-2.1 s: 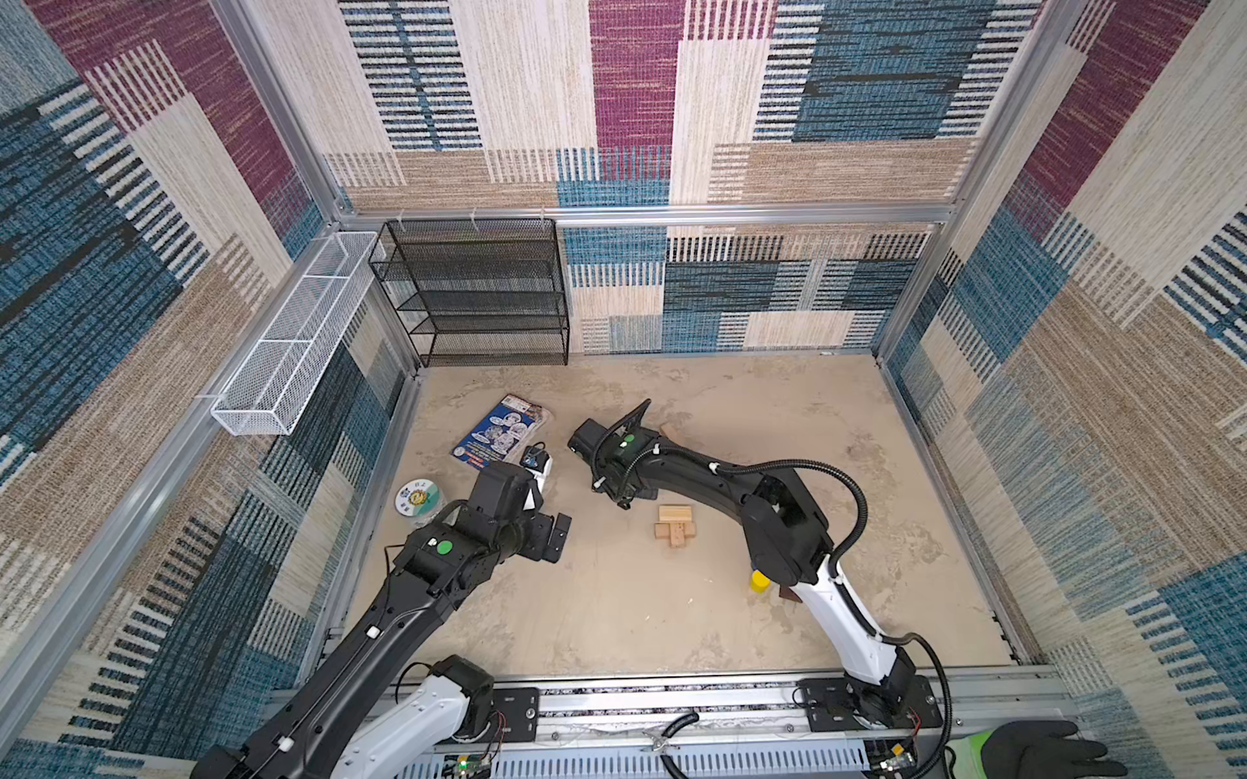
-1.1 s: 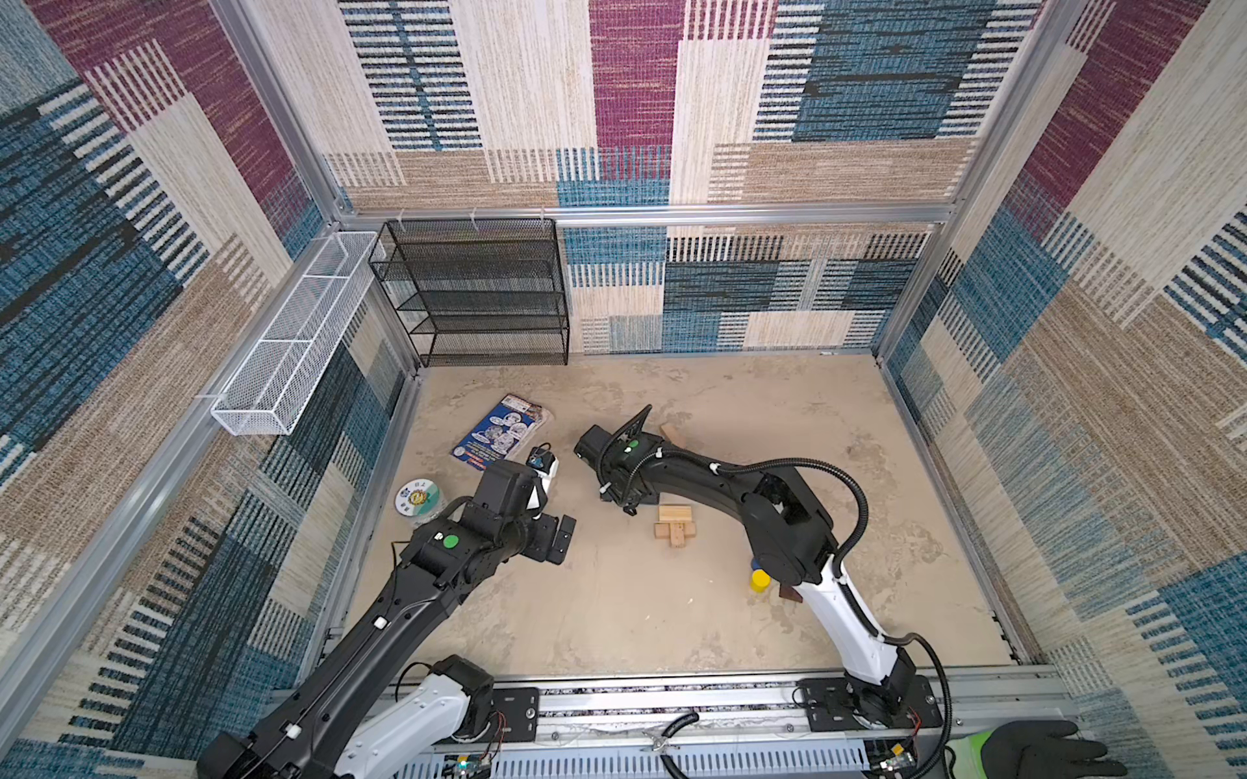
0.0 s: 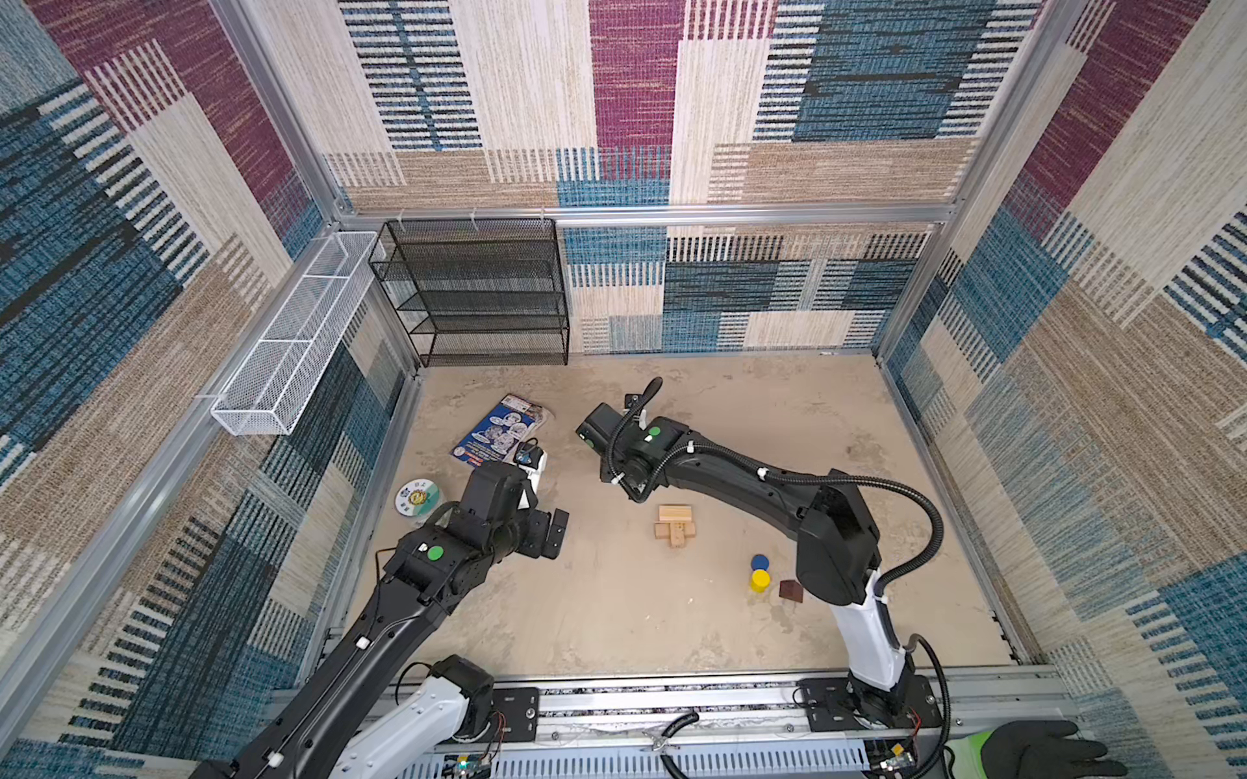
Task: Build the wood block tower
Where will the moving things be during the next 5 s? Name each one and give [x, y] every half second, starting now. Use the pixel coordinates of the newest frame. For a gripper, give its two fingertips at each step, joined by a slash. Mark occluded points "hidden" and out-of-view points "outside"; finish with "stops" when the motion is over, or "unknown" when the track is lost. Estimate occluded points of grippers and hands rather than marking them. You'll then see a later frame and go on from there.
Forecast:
robot's left gripper: [509, 501]/[563, 517] [546, 532]/[593, 538] [563, 539]/[607, 540] [564, 537]/[608, 538] [557, 541]/[603, 542] [557, 541]/[603, 542] [557, 542]/[603, 543] [557, 542]/[603, 543] [557, 542]/[603, 543] [561, 540]/[603, 540] [574, 546]/[615, 544]
robot's right gripper: [612, 462]/[644, 463] [661, 510]/[695, 511] [665, 539]/[698, 539] [660, 544]/[692, 542] [660, 539]/[692, 537] [663, 534]/[694, 533] [662, 532]/[693, 531] [659, 531]/[692, 530] [654, 530]/[697, 528] [678, 492]/[691, 491] [676, 473]/[680, 473]

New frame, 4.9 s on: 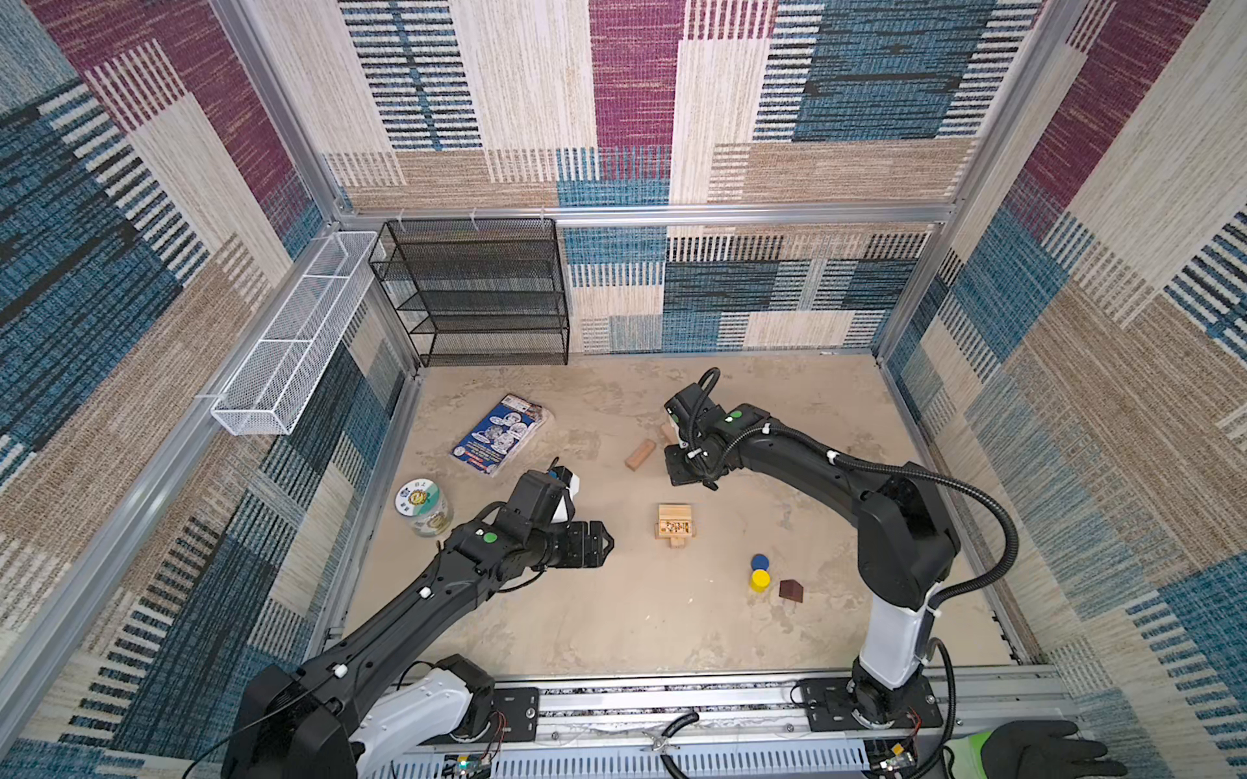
robot's left gripper: [572, 545]/[612, 544] [580, 554]/[620, 551] [581, 553]/[621, 551] [581, 553]/[621, 551] [581, 552]/[622, 550] [581, 551]/[622, 550] [581, 552]/[621, 550] [579, 552]/[620, 550] [579, 552]/[619, 550] [576, 549]/[617, 547] [570, 500]/[614, 504]
robot's right gripper: [678, 473]/[682, 472] [675, 484]/[677, 484] [675, 491]/[677, 491] [675, 498]/[676, 497] [677, 504]/[678, 503] [675, 502]/[676, 501] [666, 501]/[667, 501] [665, 504]/[666, 504] [663, 502]/[664, 501] [666, 488]/[668, 487] [696, 458]/[712, 454]

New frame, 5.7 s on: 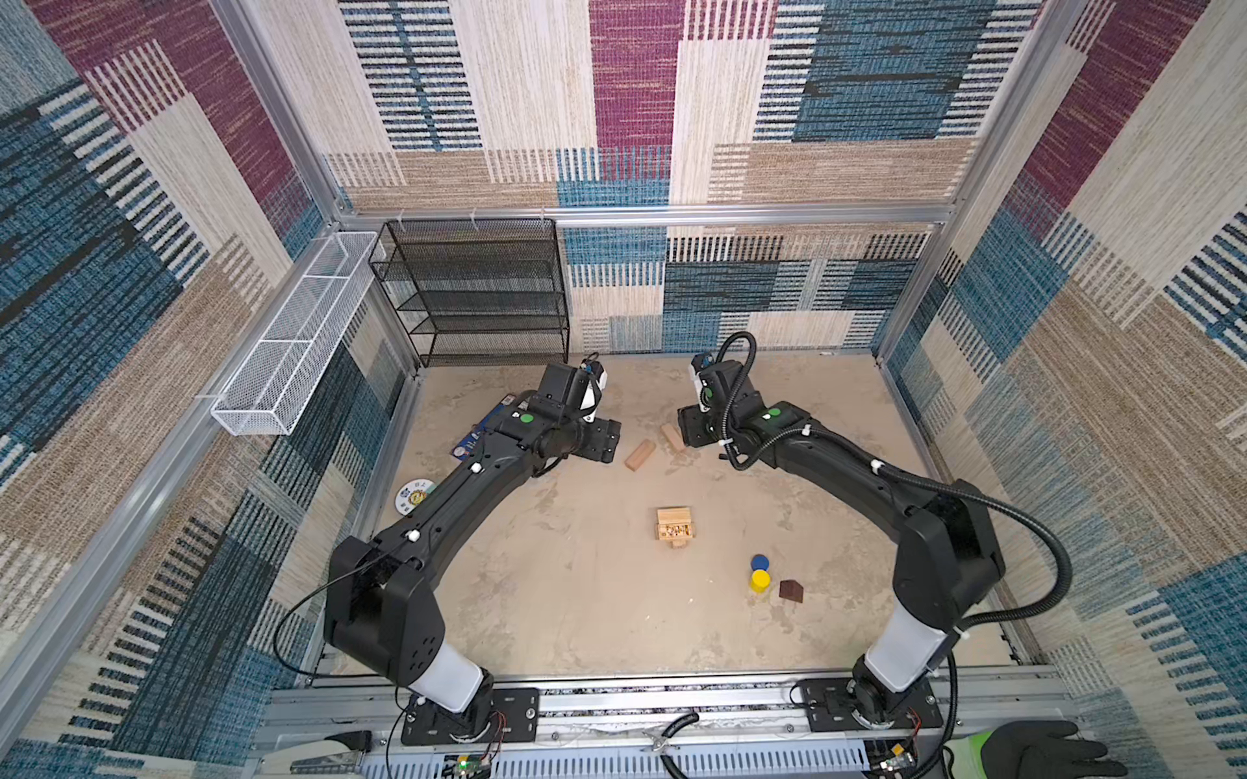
robot's right gripper: [680, 420]/[712, 412] [676, 434]/[699, 428] [663, 433]/[680, 428] [669, 440]/[679, 437] [672, 444]/[682, 441] [674, 445]/[684, 442] [674, 451]/[698, 445] [683, 451]/[694, 448] [682, 453]/[694, 450] [688, 454]/[697, 452] [701, 468]/[711, 467]

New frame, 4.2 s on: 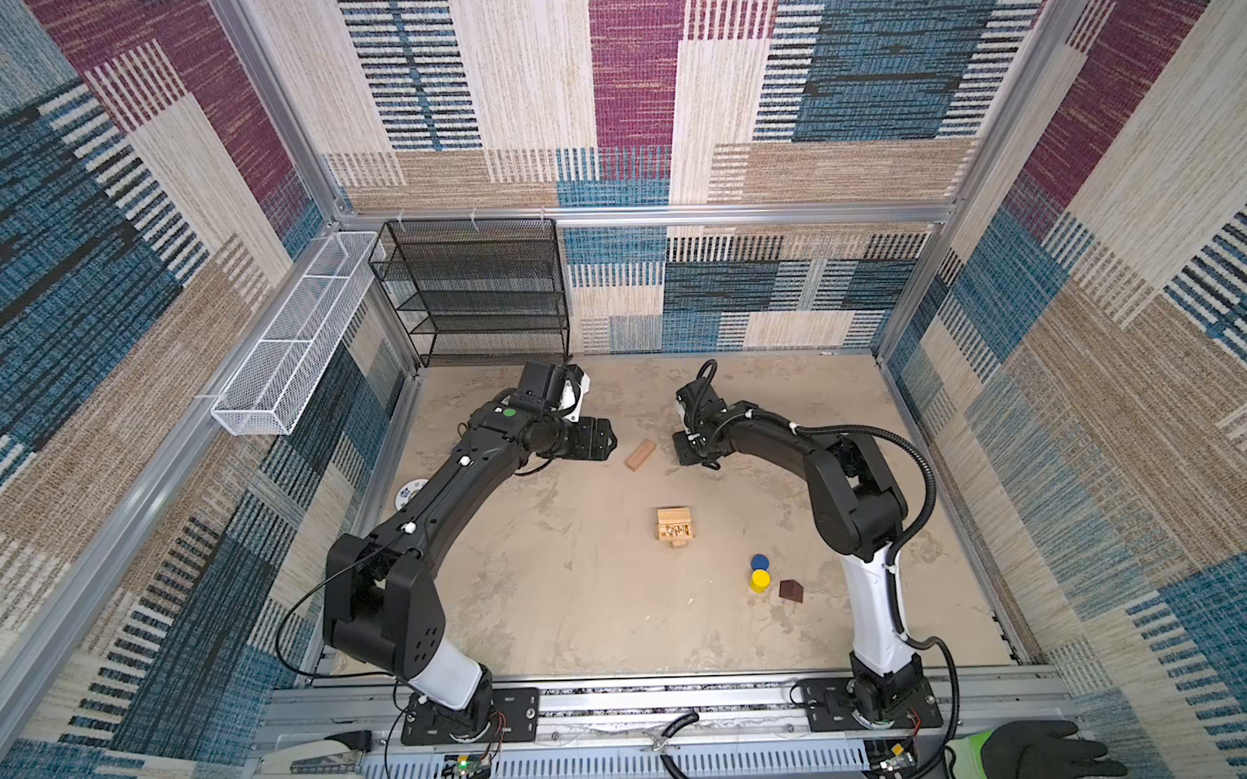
robot's left gripper: [577, 443]/[615, 443] [575, 441]/[614, 441] [573, 440]/[613, 441] [568, 441]/[608, 442] [561, 501]/[600, 506] stops
robot's right gripper: [684, 452]/[693, 450] [694, 454]/[704, 452] [699, 487]/[710, 486] [705, 516]/[716, 517] [693, 538]/[704, 539] [682, 545]/[693, 546] [679, 540]/[691, 541] stops

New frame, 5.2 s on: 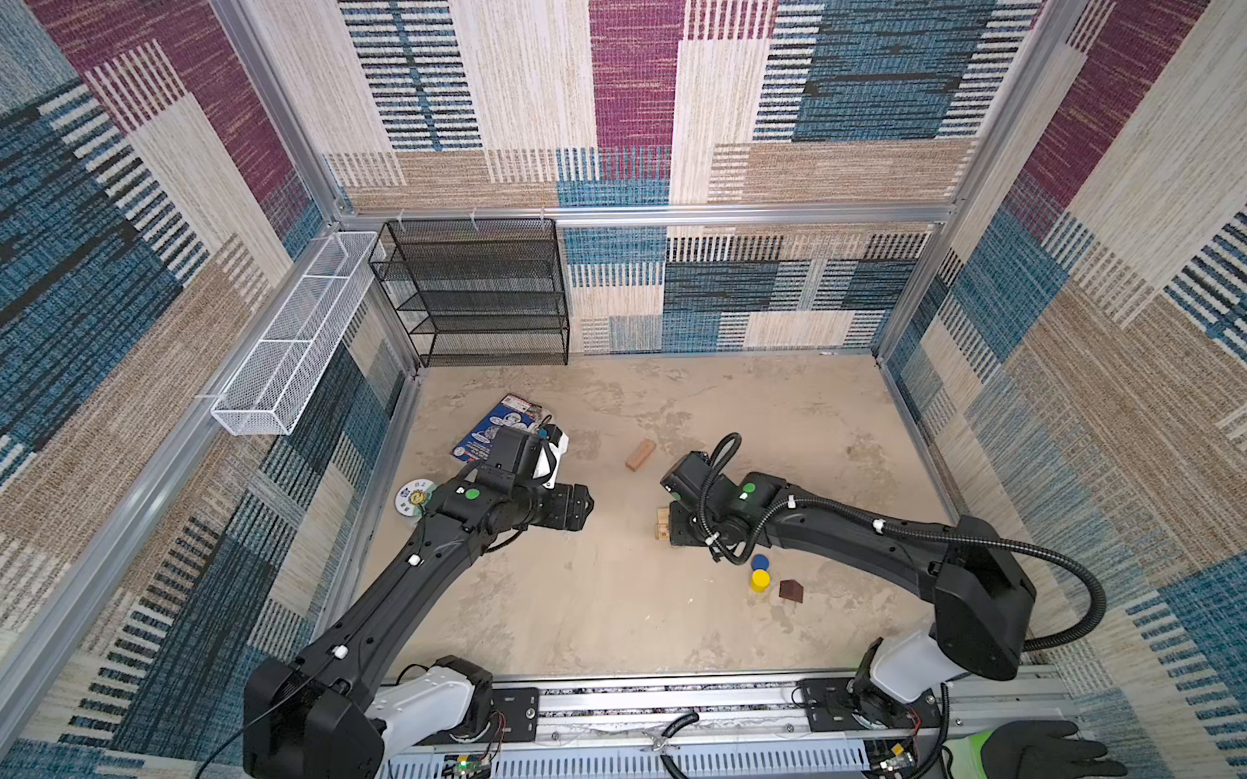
robot's left gripper: [550, 500]/[592, 505] [542, 497]/[583, 504] [539, 479]/[579, 486] [572, 456]/[608, 459] [602, 436]/[631, 442] [614, 443]/[643, 448] [621, 448]/[648, 453] [626, 457]/[644, 460] [623, 457]/[634, 460] [649, 446]/[658, 453] [689, 495]/[693, 507]
robot's right gripper: [670, 529]/[693, 530] [683, 504]/[703, 503] [679, 495]/[714, 490] [695, 465]/[743, 465] [706, 467]/[750, 461] [705, 472]/[749, 461] [712, 481]/[751, 472] [710, 481]/[746, 472] [717, 481]/[754, 473] [738, 471]/[776, 466] [791, 452]/[829, 452]

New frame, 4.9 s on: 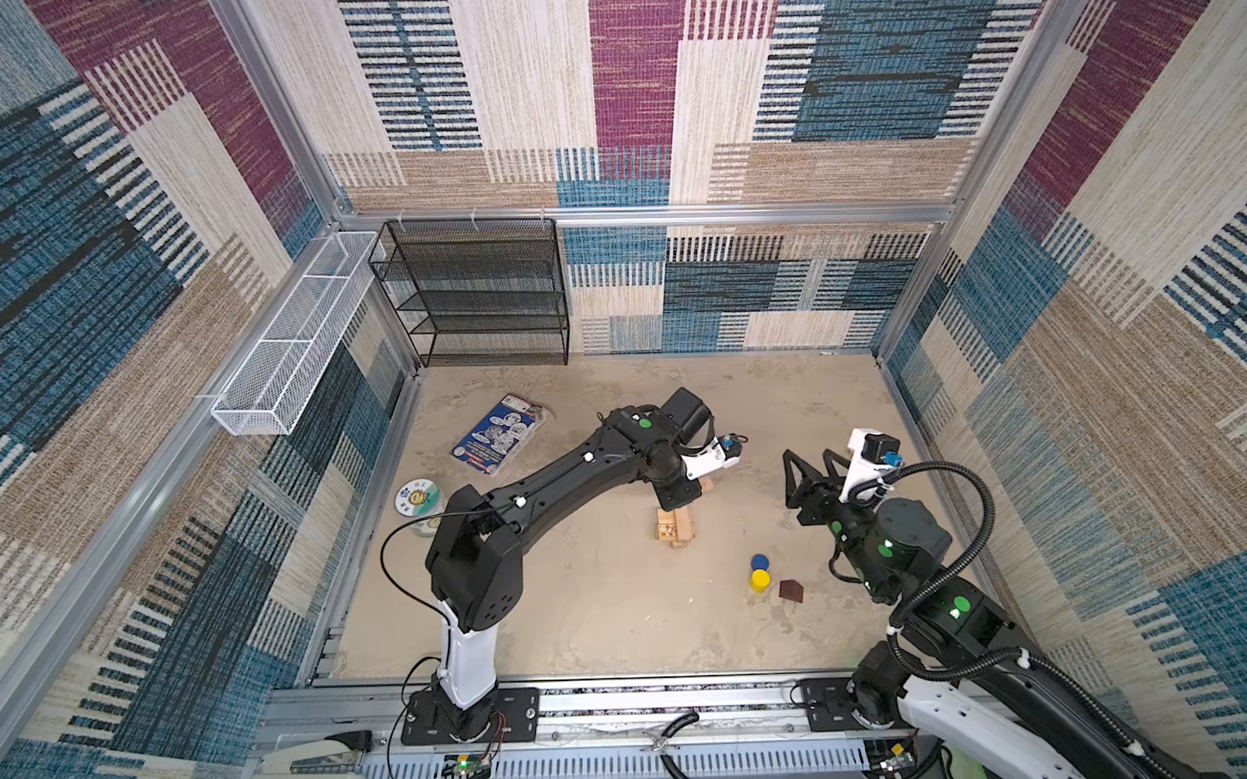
robot's left gripper: [684, 486]/[689, 498] [691, 512]/[694, 525] [685, 519]/[687, 531] [681, 515]/[684, 527] [678, 513]/[681, 526] [678, 515]/[681, 527] [679, 514]/[681, 526] [679, 513]/[681, 525] [679, 512]/[681, 524] [678, 504]/[683, 531] [679, 486]/[688, 534]

